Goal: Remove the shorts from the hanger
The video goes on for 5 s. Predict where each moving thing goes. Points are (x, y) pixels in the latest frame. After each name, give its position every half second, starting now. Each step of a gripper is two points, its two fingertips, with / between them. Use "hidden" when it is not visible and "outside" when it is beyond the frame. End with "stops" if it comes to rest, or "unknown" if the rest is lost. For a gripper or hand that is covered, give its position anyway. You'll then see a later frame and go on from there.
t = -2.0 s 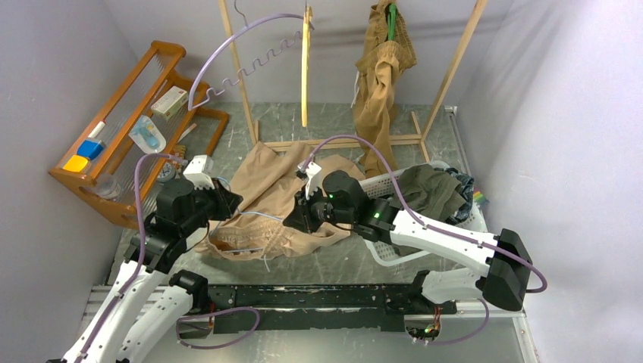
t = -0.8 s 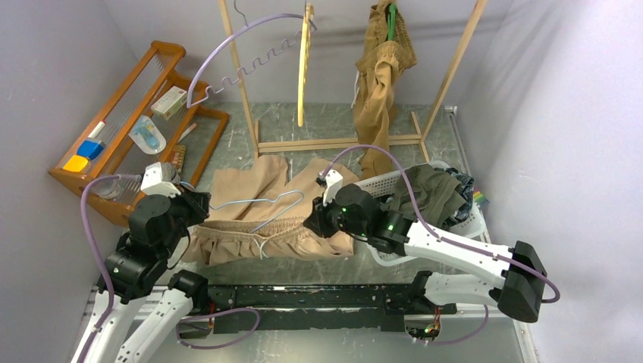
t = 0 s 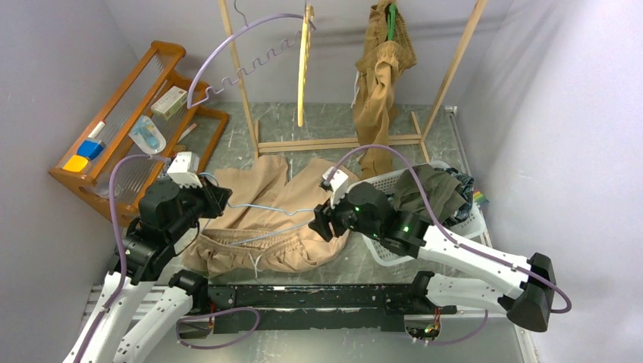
blue wire hanger: (262, 219) (258, 223) (261, 223) (282, 210) (307, 199) (323, 177) (338, 141) (346, 93) (345, 67) (338, 55) (333, 52)
robot's left gripper: (229, 189)/(230, 189) (236, 192)/(238, 192) (226, 191)/(247, 193) (219, 194)/(245, 189) (223, 209)/(248, 198) (225, 217)/(249, 204) (220, 216)/(244, 202) (217, 216)/(241, 201) stops
robot's right gripper: (309, 224)/(321, 211) (307, 235)/(307, 235) (310, 235)/(310, 235) (332, 237)/(332, 237) (353, 228)/(353, 228) (370, 210)/(370, 210) (373, 179)/(373, 179) (369, 140)/(369, 140) (365, 120)/(365, 120) (358, 112)/(358, 112) (349, 115)/(349, 115)

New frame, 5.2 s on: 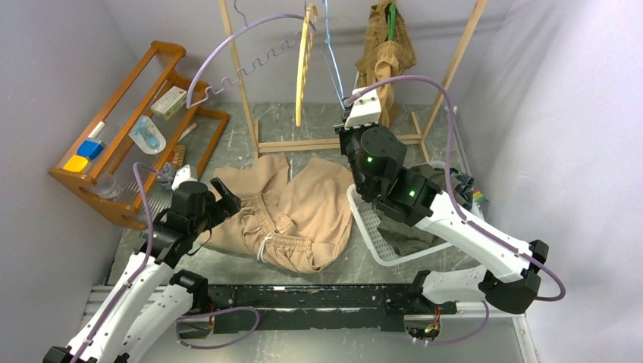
robot's left gripper: (214, 213)/(239, 199) (214, 214)/(239, 200) (214, 214)/(239, 200) (213, 215)/(238, 201) (213, 215)/(239, 202) (203, 210)/(229, 195) (192, 206)/(219, 191) stops
robot's right gripper: (350, 115)/(350, 115) (350, 113)/(350, 113) (347, 109)/(347, 109) (341, 114)/(344, 114) (334, 137)/(361, 131) (306, 233)/(326, 222) (272, 240)/(292, 223) (275, 245)/(296, 227) (287, 239)/(288, 239) (294, 211)/(295, 210) (291, 224)/(301, 217)

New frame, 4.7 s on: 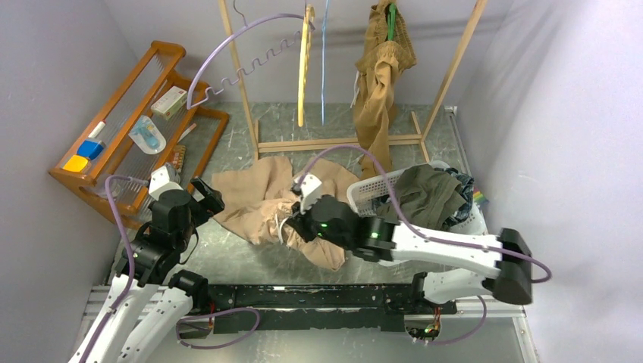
beige shorts: (288, 207) (289, 208) (289, 209) (291, 211) (308, 213) (340, 192) (379, 170) (401, 167) (407, 183) (406, 200) (404, 205)
robot's right gripper: (289, 218)/(290, 218) (281, 227)/(305, 211) (278, 232)/(301, 217) (290, 232)/(291, 231) (306, 193)/(308, 192) (352, 156)/(355, 155) (409, 129)/(413, 129) (451, 118)/(456, 119) (457, 117)/(461, 118) (464, 153)/(467, 155) (422, 203)/(424, 204)

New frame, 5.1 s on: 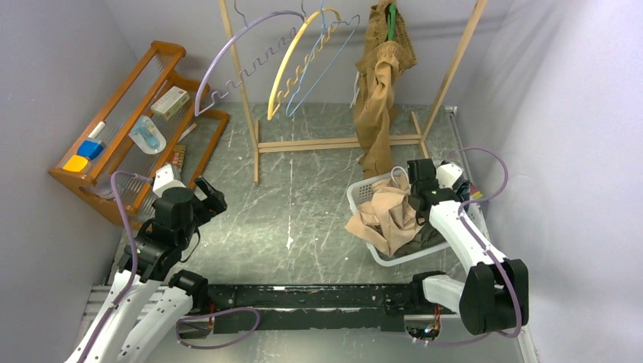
robot's right gripper: (423, 201)/(425, 203) (426, 166)/(449, 183) (386, 189)/(400, 196) (380, 206)/(397, 214) (411, 202)/(429, 217) (435, 173)/(455, 192) (376, 190)/(389, 196) (393, 189)/(414, 200) (393, 149)/(416, 156) (375, 123)/(402, 128) (371, 89)/(396, 94)

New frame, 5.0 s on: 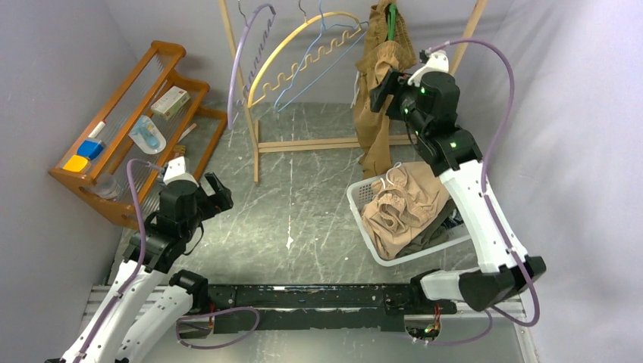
brown shorts: (381, 84) (379, 84) (378, 84) (378, 84) (378, 82) (377, 93) (367, 119) (343, 145) (315, 170) (288, 195) (285, 197)
green hanger: (391, 33) (391, 33) (390, 32) (389, 31) (392, 28) (392, 41) (377, 82) (346, 124) (310, 165) (275, 205) (273, 207)
robot's left gripper: (199, 200)/(228, 190) (199, 201)/(228, 191) (199, 201)/(228, 191) (199, 201)/(228, 191) (199, 201)/(229, 191) (199, 201)/(229, 191) (200, 202)/(229, 192) (199, 201)/(228, 191) (191, 200)/(219, 188) (221, 201)/(243, 197) (235, 204)/(251, 202)
robot's right gripper: (371, 92)/(397, 96) (368, 79)/(386, 81) (377, 72)/(388, 73) (384, 71)/(384, 71) (390, 67)/(390, 67) (389, 80)/(390, 80) (380, 114)/(380, 114) (346, 179)/(346, 179) (322, 222)/(322, 222) (312, 227)/(312, 227) (313, 225)/(313, 225)

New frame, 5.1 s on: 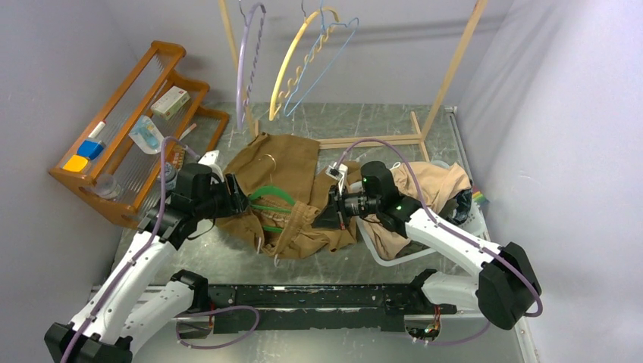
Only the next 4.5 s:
green hanger: (273, 207) (273, 206) (275, 203) (276, 198) (270, 204) (268, 205) (267, 200) (266, 192) stops
robot's left gripper: (235, 203)/(250, 201) (232, 199)/(238, 198) (233, 199)/(234, 199) (215, 197)/(215, 197) (201, 199)/(201, 199) (198, 198)/(198, 198) (202, 202)/(203, 202) (207, 202)/(208, 202) (190, 205)/(208, 192) (192, 211)/(209, 197)
robot's right gripper: (312, 224)/(312, 224) (314, 224)/(314, 224) (316, 222)/(316, 222) (323, 220)/(323, 220) (322, 229)/(322, 229) (326, 224)/(326, 224) (321, 231)/(321, 231) (322, 218)/(322, 218) (322, 221)/(322, 221) (327, 204)/(328, 204)

